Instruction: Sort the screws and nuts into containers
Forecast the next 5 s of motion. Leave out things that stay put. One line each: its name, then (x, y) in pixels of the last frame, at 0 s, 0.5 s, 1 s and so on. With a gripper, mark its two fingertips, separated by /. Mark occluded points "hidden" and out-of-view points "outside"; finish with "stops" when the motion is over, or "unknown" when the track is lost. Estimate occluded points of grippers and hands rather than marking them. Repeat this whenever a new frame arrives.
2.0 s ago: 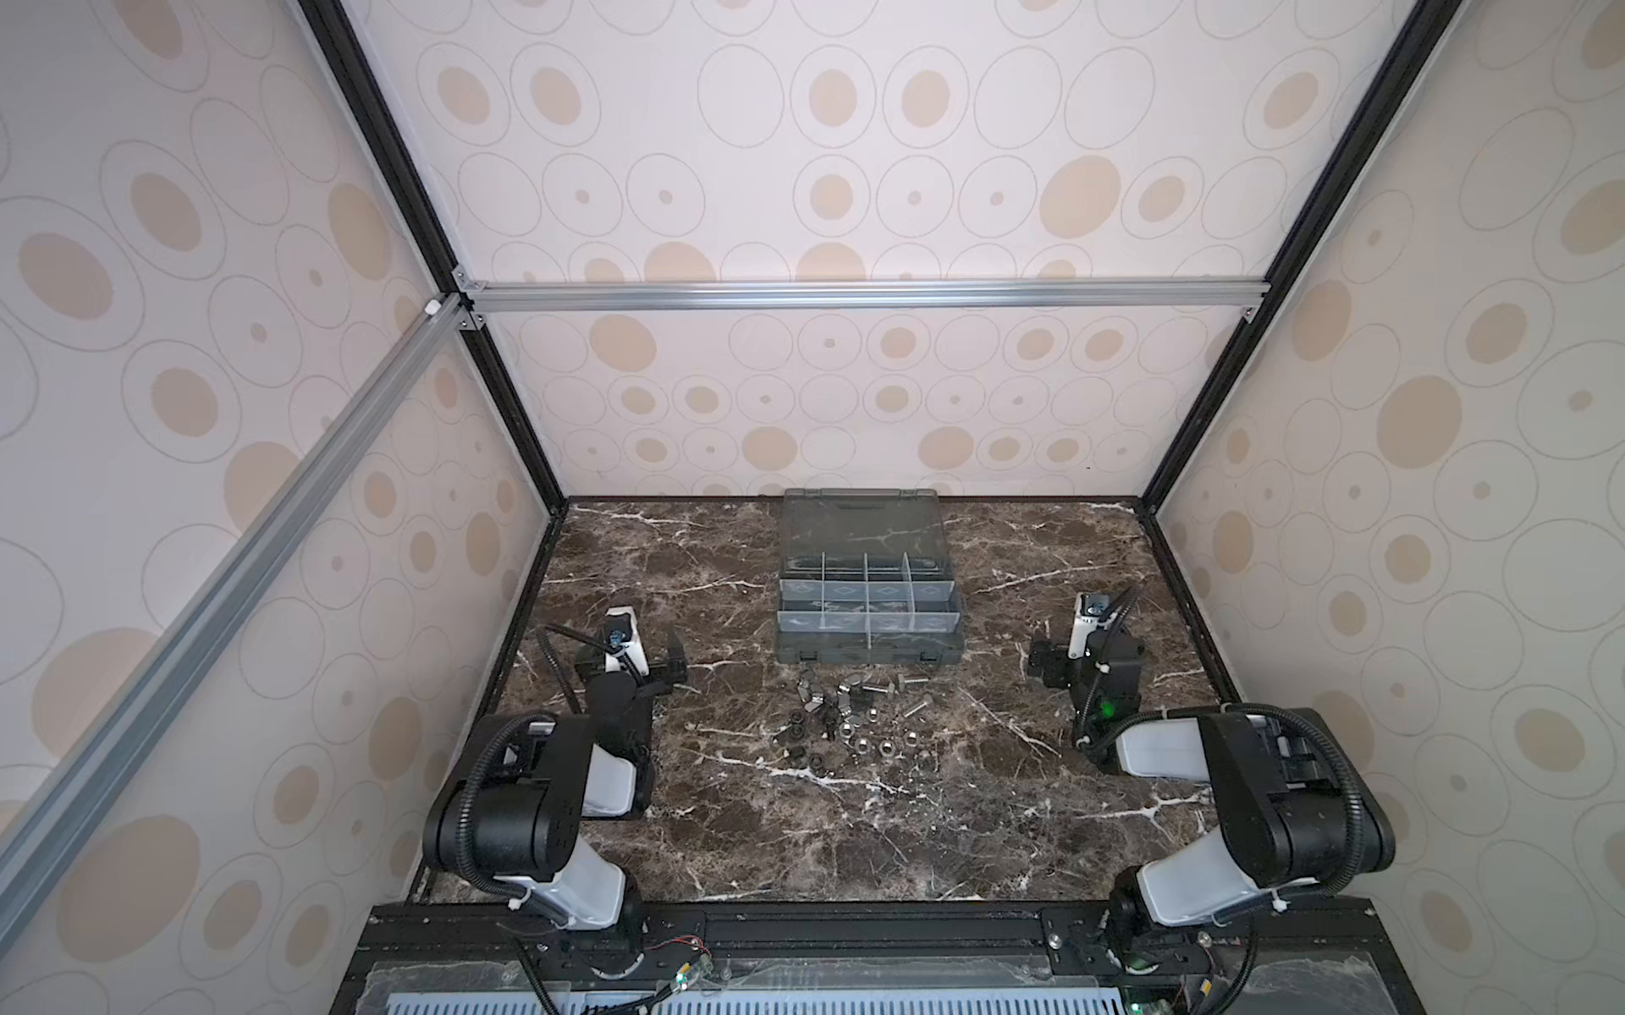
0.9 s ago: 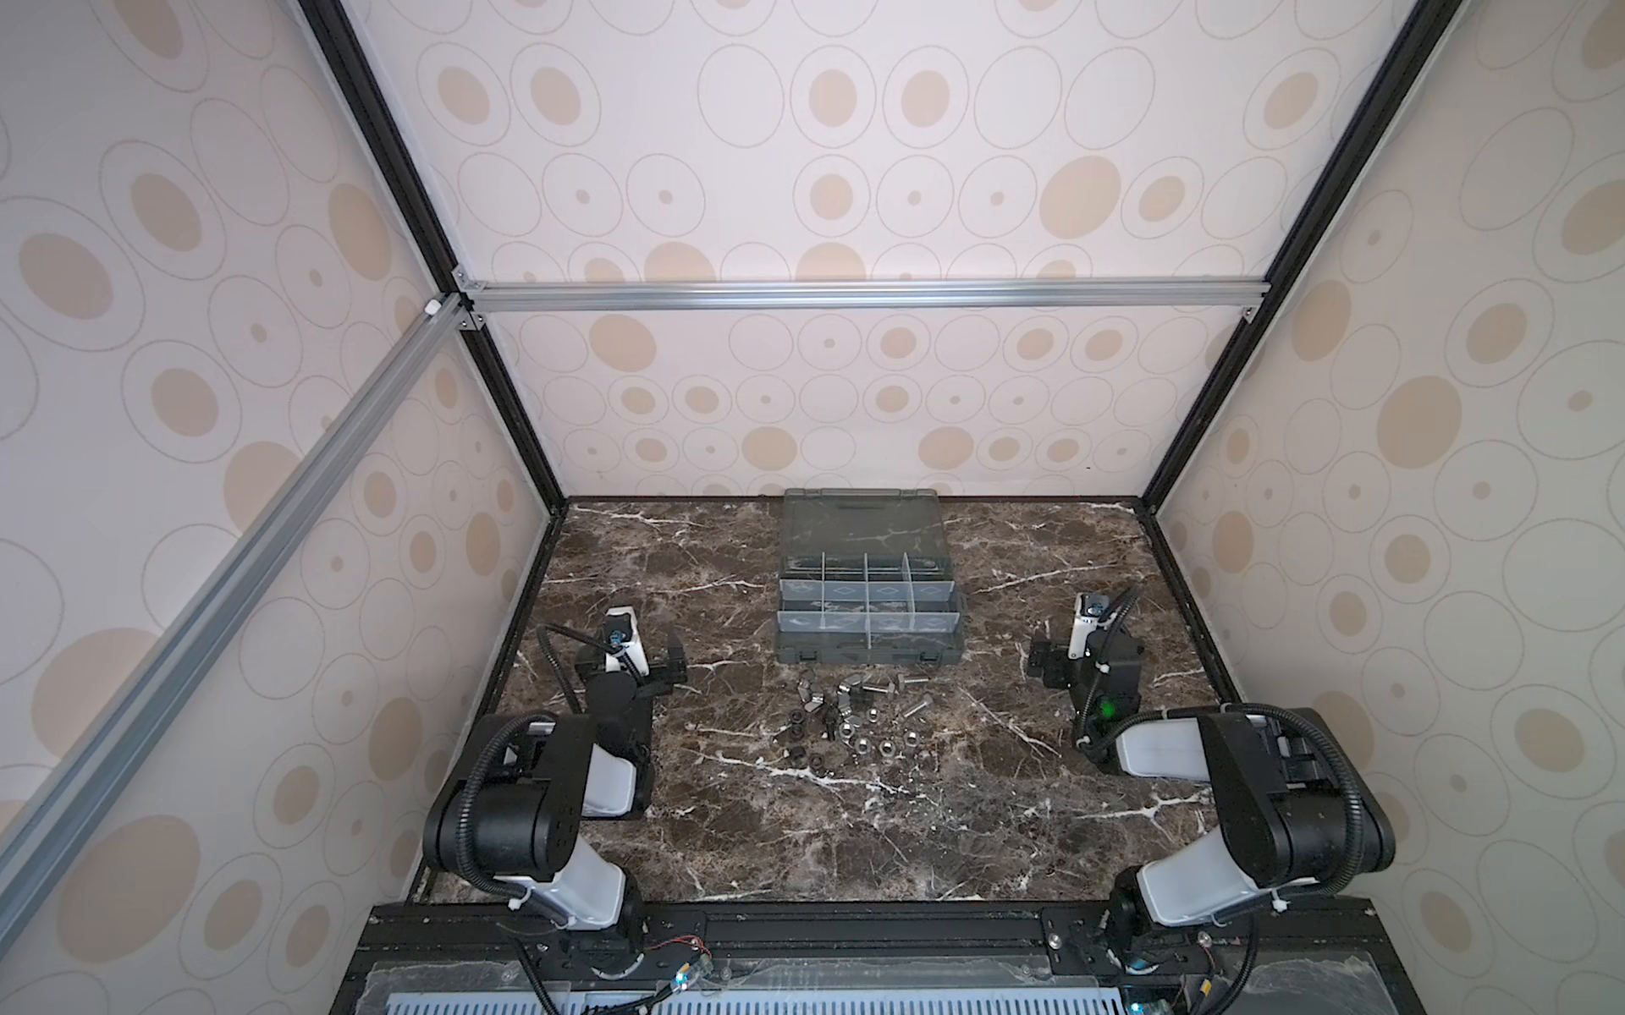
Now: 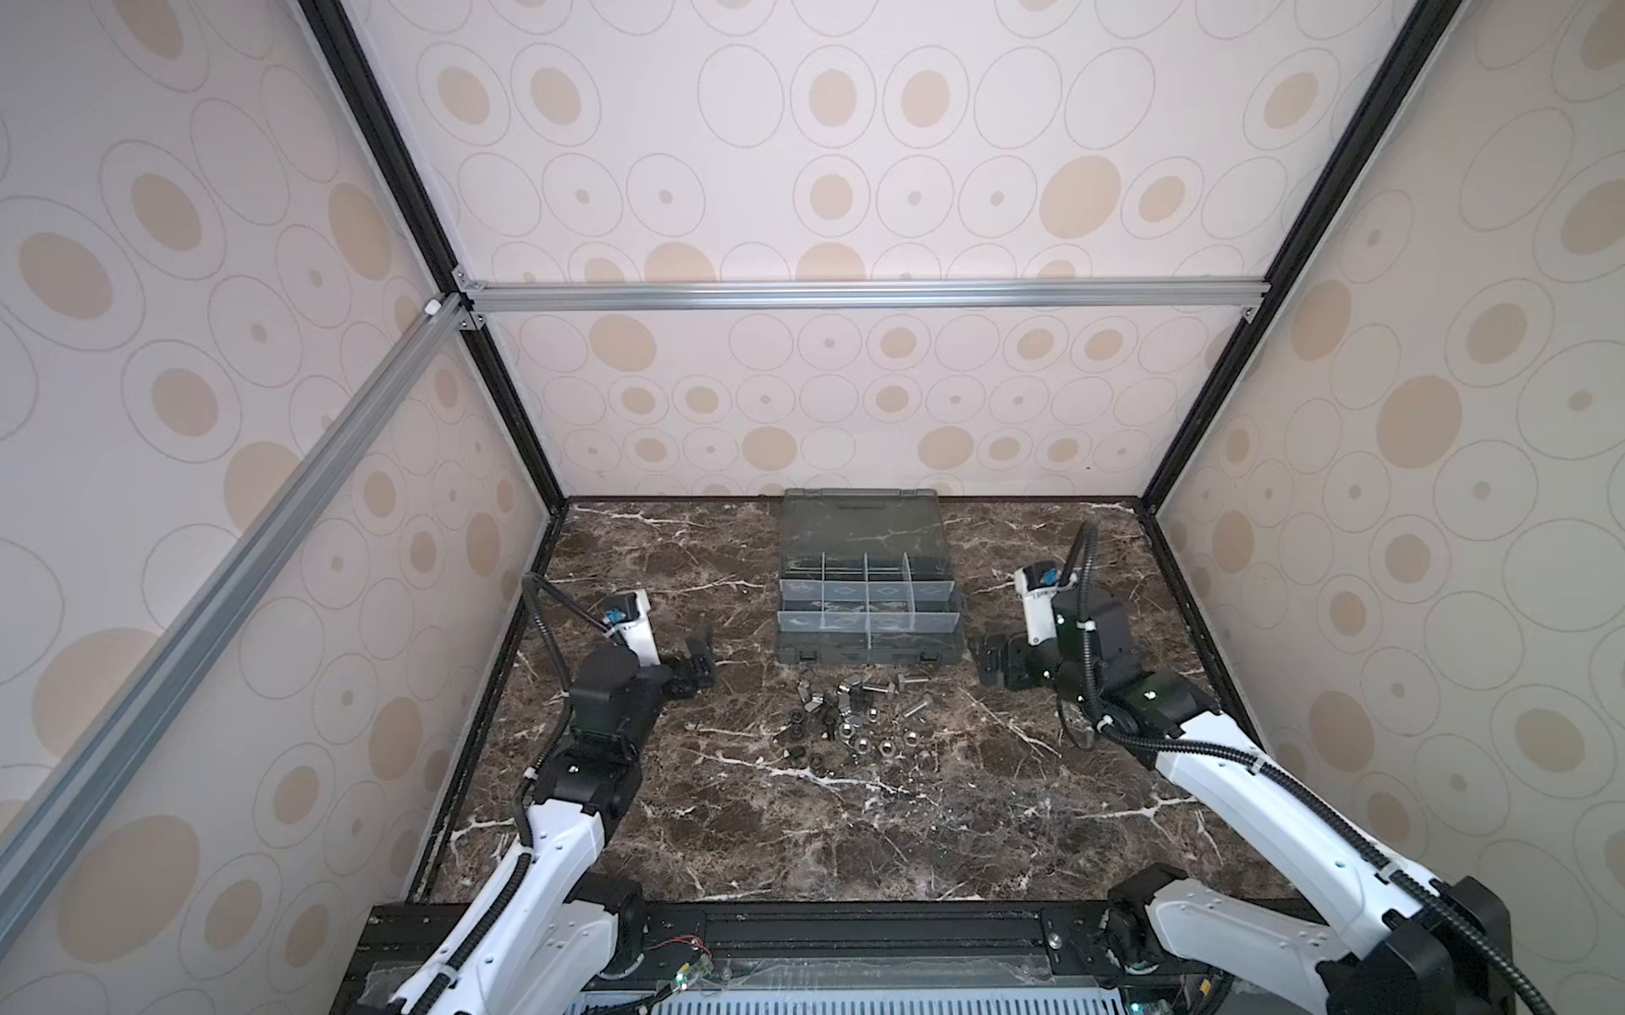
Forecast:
silver wing nut: (815, 703) (815, 703) hidden hidden hidden hidden (820, 703) hidden hidden hidden (810, 650)
robot's left gripper: (653, 636)/(712, 627) (746, 724)/(793, 726) (781, 690)/(817, 693) (794, 683)/(819, 686) (796, 685)/(811, 687) (798, 687)/(806, 688) (795, 693)/(803, 694) (822, 639)/(830, 640) (812, 636)/(820, 637) (799, 633)/(825, 634) (785, 645)/(812, 644)
robot's right gripper: (973, 640)/(1034, 634) (952, 758)/(1013, 752) (952, 760)/(1014, 758) (956, 757)/(1017, 759) (959, 756)/(1021, 759) (962, 754)/(1025, 757) stops

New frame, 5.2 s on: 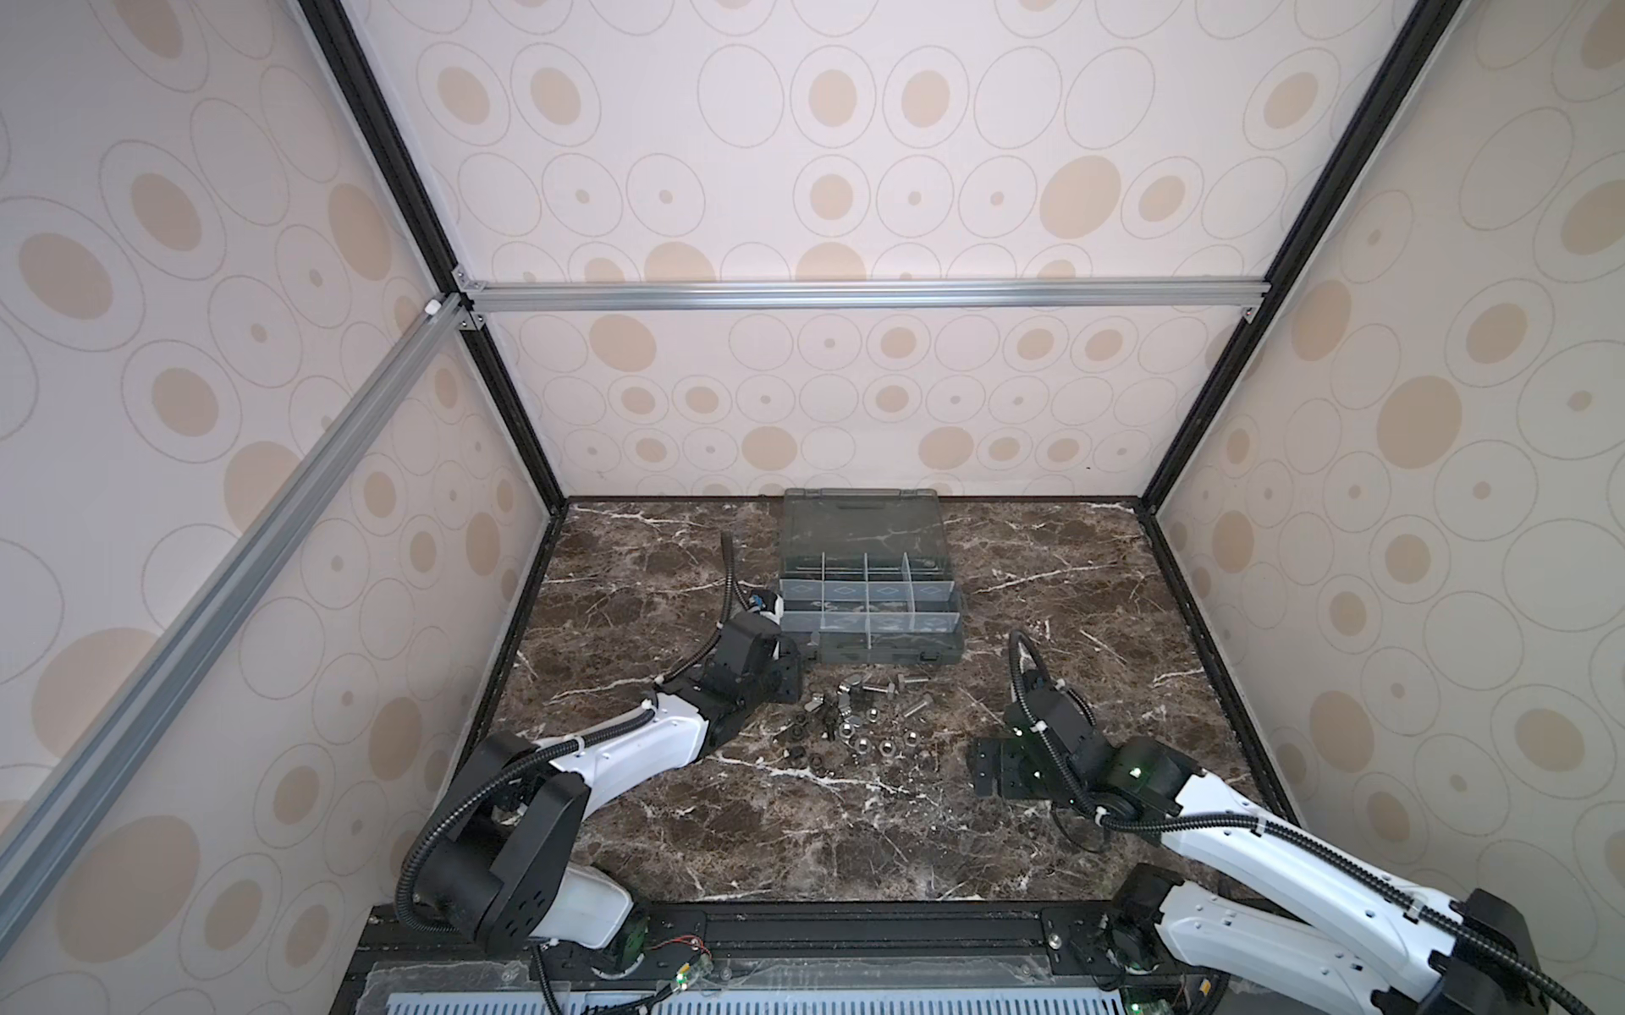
robot's left gripper: (778, 662)/(806, 661) (776, 685)/(802, 684) (786, 689)/(810, 687) (805, 694)/(826, 694) (813, 688)/(830, 688) (812, 691)/(828, 691) (812, 694)/(827, 694) (813, 700)/(825, 701) (814, 699)/(822, 700) (821, 657)/(829, 657) (833, 630)/(841, 631)

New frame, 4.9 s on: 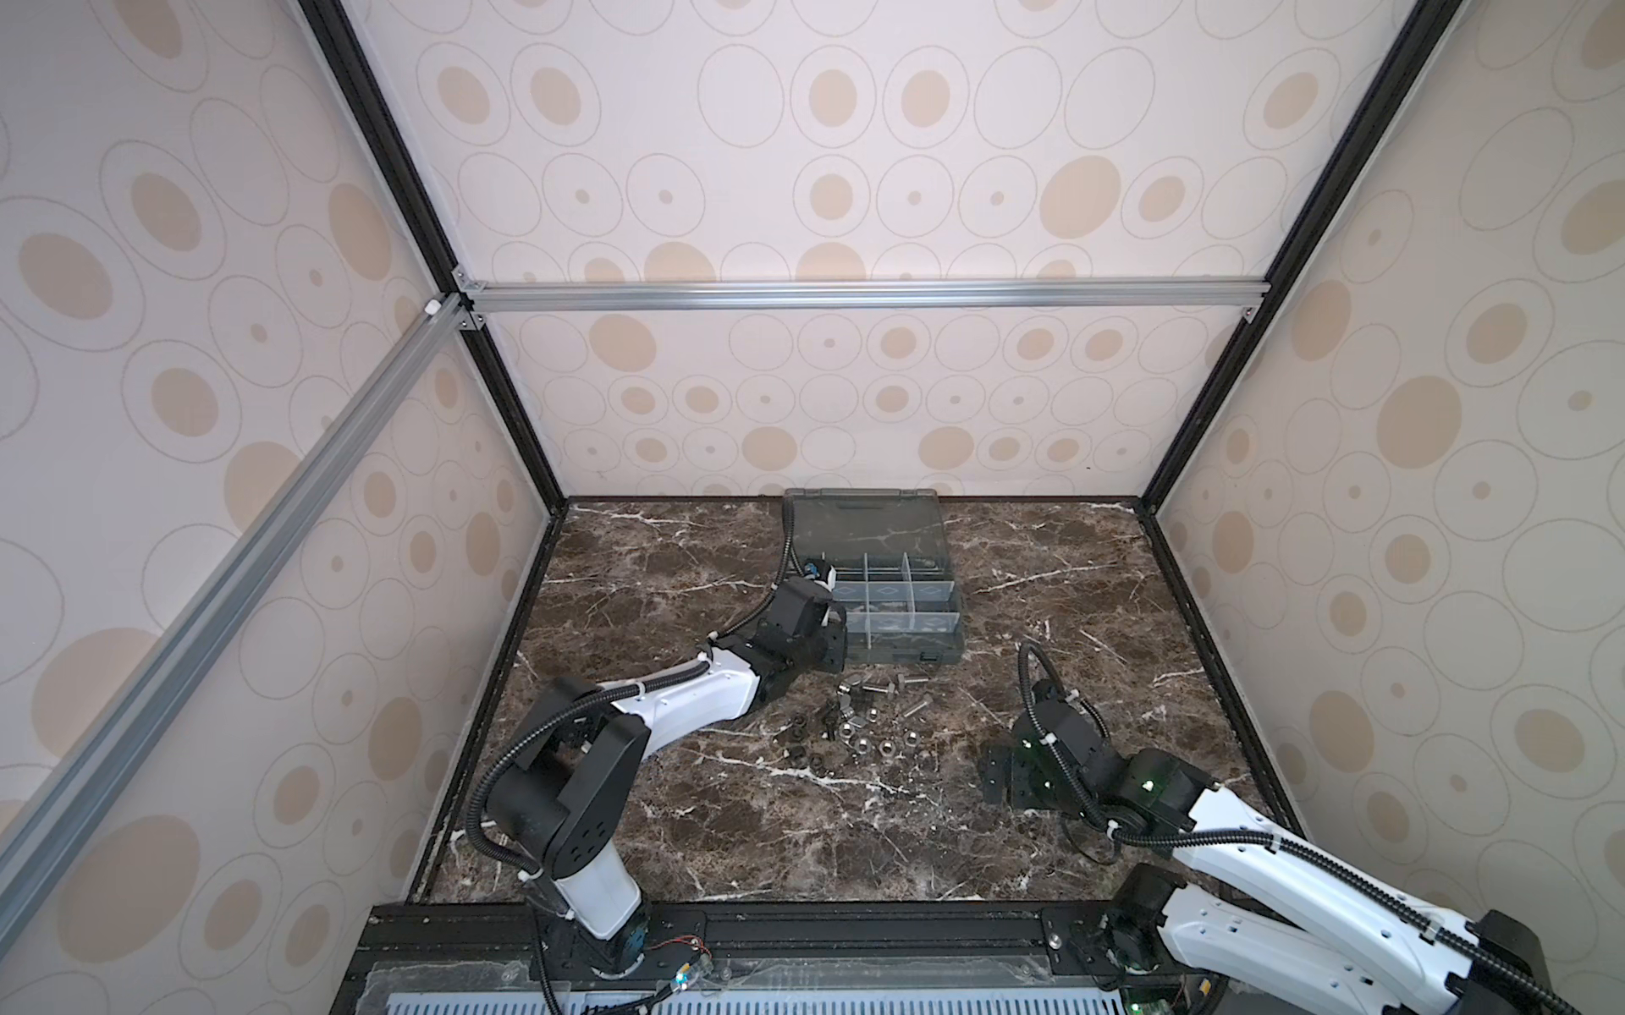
robot's left gripper: (832, 633)/(840, 633) (829, 631)/(837, 632) (821, 627)/(840, 628) (804, 649)/(823, 649) (791, 670)/(810, 669) (773, 691)/(794, 690) (756, 703)/(778, 700) (747, 714)/(770, 710) stops
robot's right gripper: (985, 766)/(1050, 774) (986, 762)/(1051, 771) (986, 761)/(1052, 770) (984, 762)/(1049, 771) (974, 762)/(1039, 767) (932, 734)/(992, 732) (867, 700)/(908, 694) (839, 697)/(870, 692) (830, 696)/(857, 691) (826, 691)/(846, 687) (831, 695)/(843, 692)

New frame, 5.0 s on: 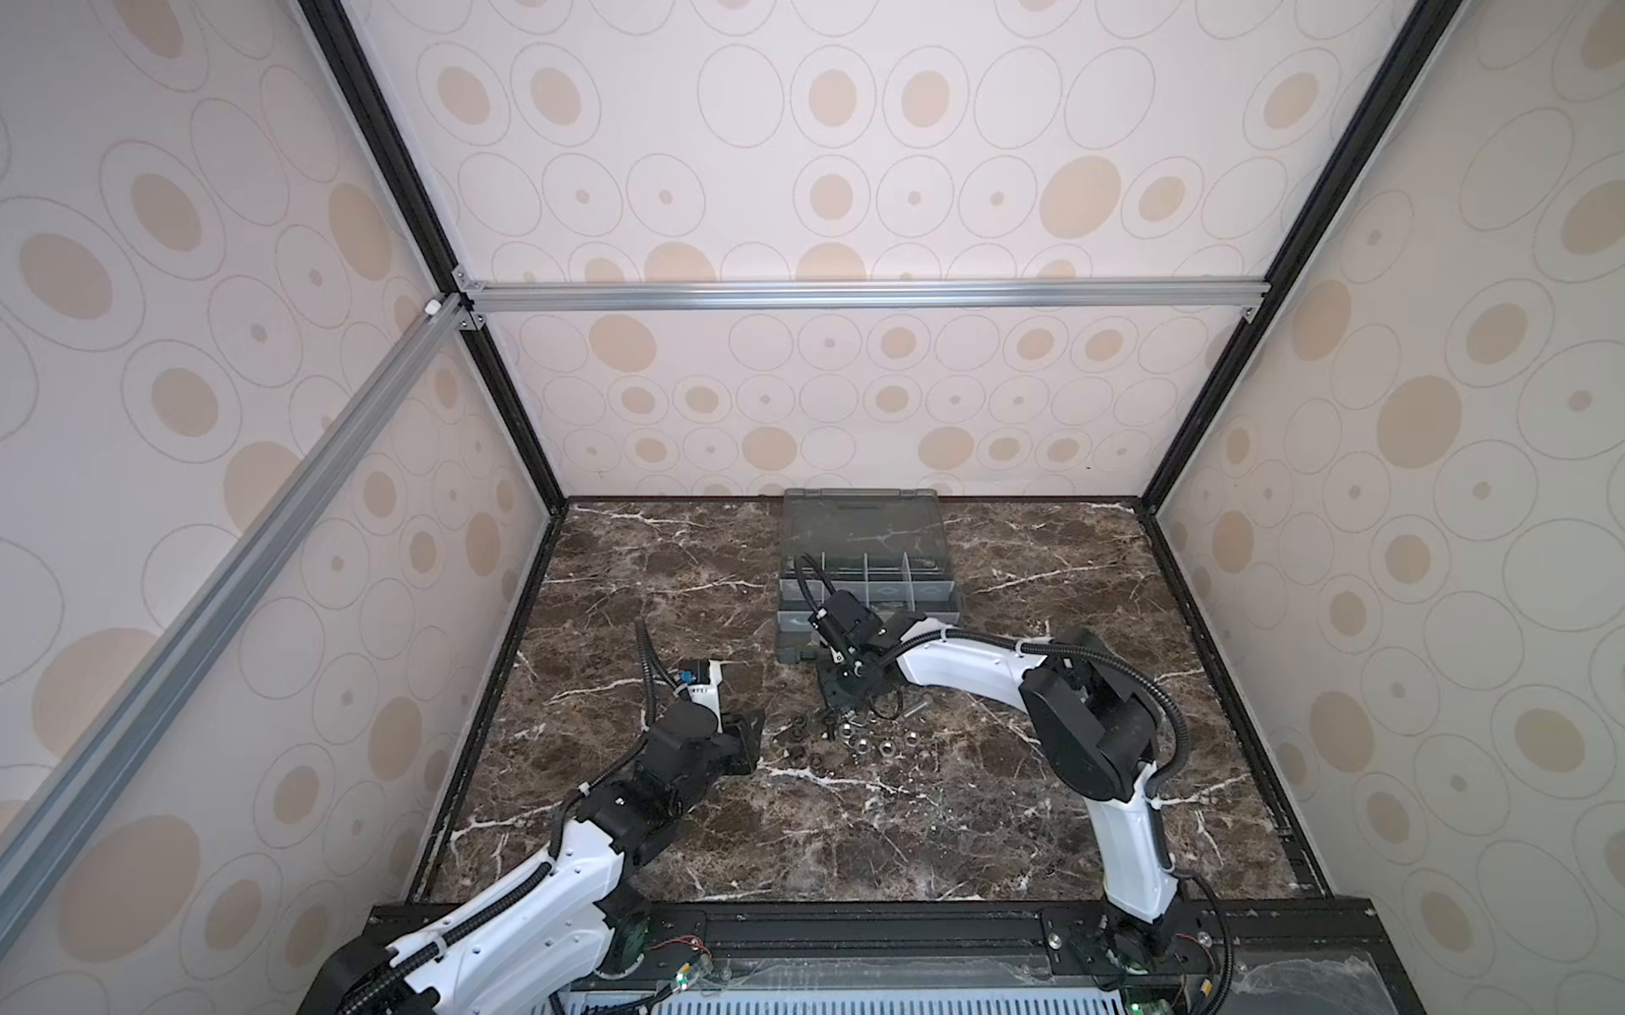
robot's left gripper: (741, 719)/(764, 715) (739, 722)/(762, 718) (738, 720)/(761, 716) (737, 718)/(760, 714) (736, 721)/(759, 716) (735, 724)/(758, 719) (734, 726)/(758, 721) (741, 731)/(763, 726) (770, 716)/(791, 714) (827, 715)/(848, 716) (850, 713)/(871, 714)
robot's right gripper: (831, 695)/(843, 692) (831, 695)/(839, 694) (822, 685)/(829, 683) (819, 651)/(827, 647) (822, 646)/(828, 641) (822, 643)/(833, 634) (823, 644)/(836, 633) (851, 655)/(867, 645) (905, 692)/(924, 684) (942, 719)/(962, 714) (956, 730)/(977, 726)

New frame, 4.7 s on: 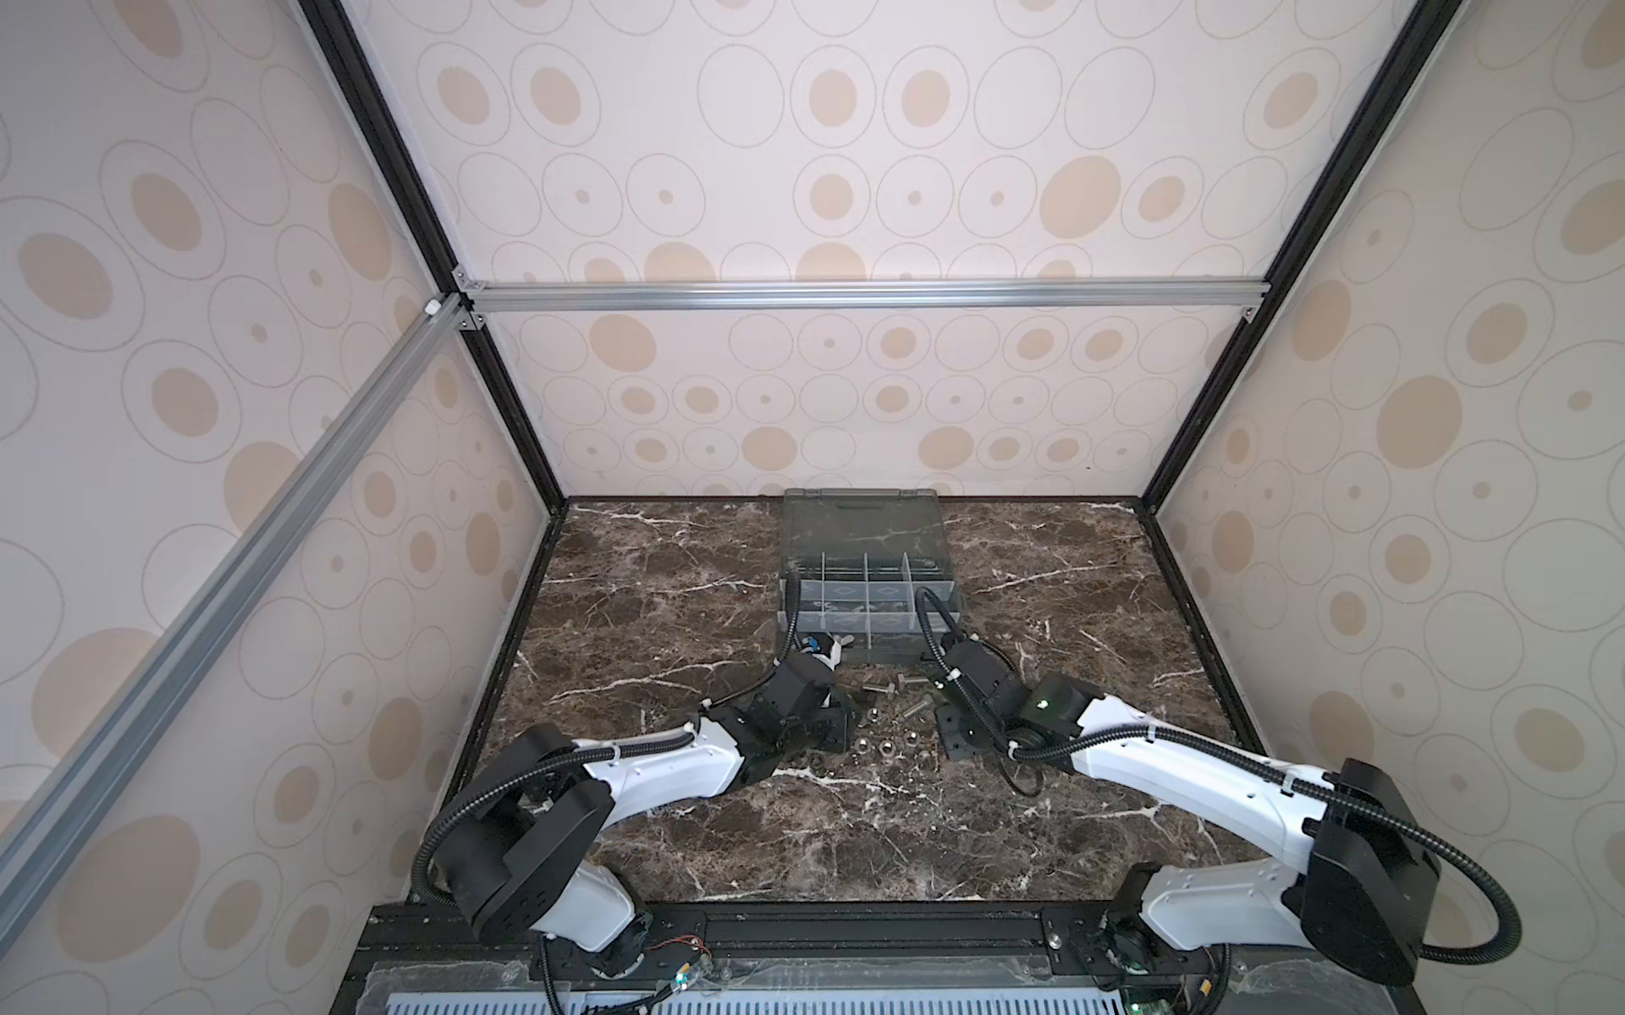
robot's left gripper: (841, 715)/(863, 716) (852, 712)/(873, 713) (847, 717)/(867, 718) (849, 713)/(869, 714) (851, 706)/(870, 708) (844, 708)/(862, 711) (852, 710)/(864, 713) (860, 708)/(869, 709) (857, 640)/(865, 639) (845, 630)/(852, 628) (834, 629)/(856, 623)
robot's right gripper: (949, 724)/(970, 720) (961, 734)/(982, 730) (965, 736)/(986, 733) (966, 738)/(987, 734) (966, 738)/(987, 735) (965, 739)/(987, 736) (965, 739)/(986, 737) (966, 739)/(988, 736) (977, 737)/(999, 735) stops

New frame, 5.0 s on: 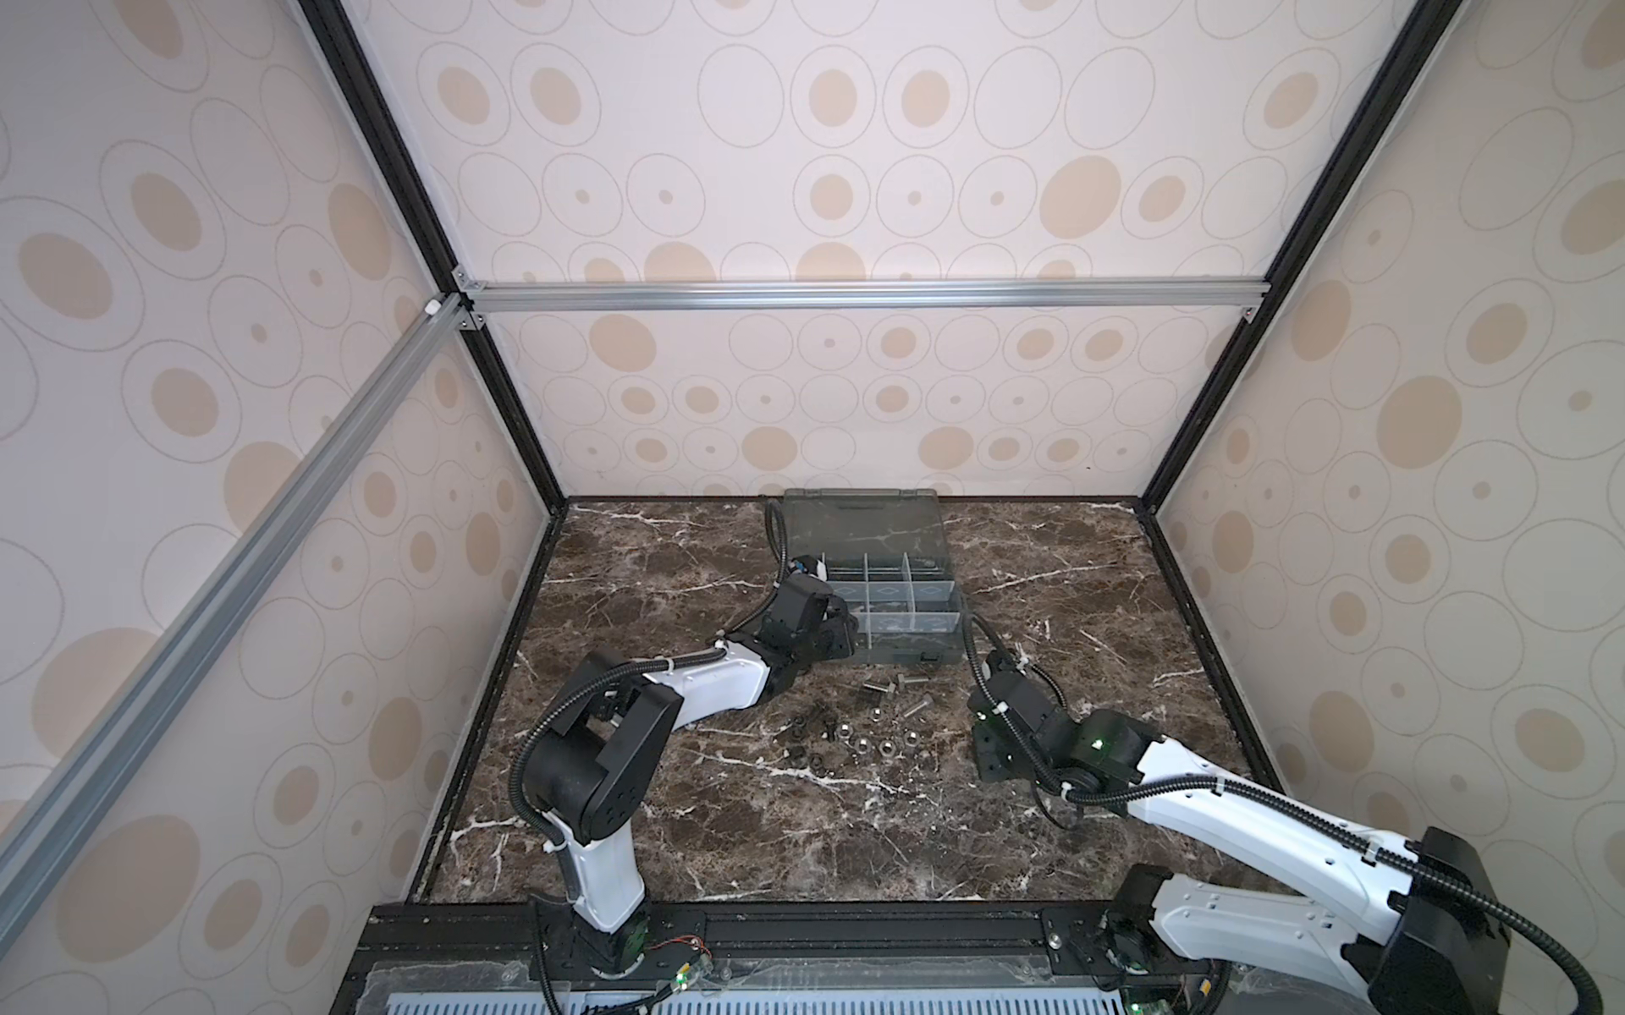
robot's left gripper: (834, 629)/(855, 623) (813, 630)/(836, 625) (785, 667)/(809, 662) (768, 686)/(793, 680) (760, 693)/(785, 686) (756, 698)/(781, 691) stops
robot's right gripper: (981, 740)/(1004, 737) (977, 740)/(1000, 737) (951, 731)/(973, 726) (903, 712)/(923, 705) (893, 705)/(912, 699) (878, 702)/(896, 697) (870, 701)/(884, 697) (871, 701)/(880, 698) (871, 699)/(875, 698) (873, 698)/(875, 697) (884, 635)/(885, 635)

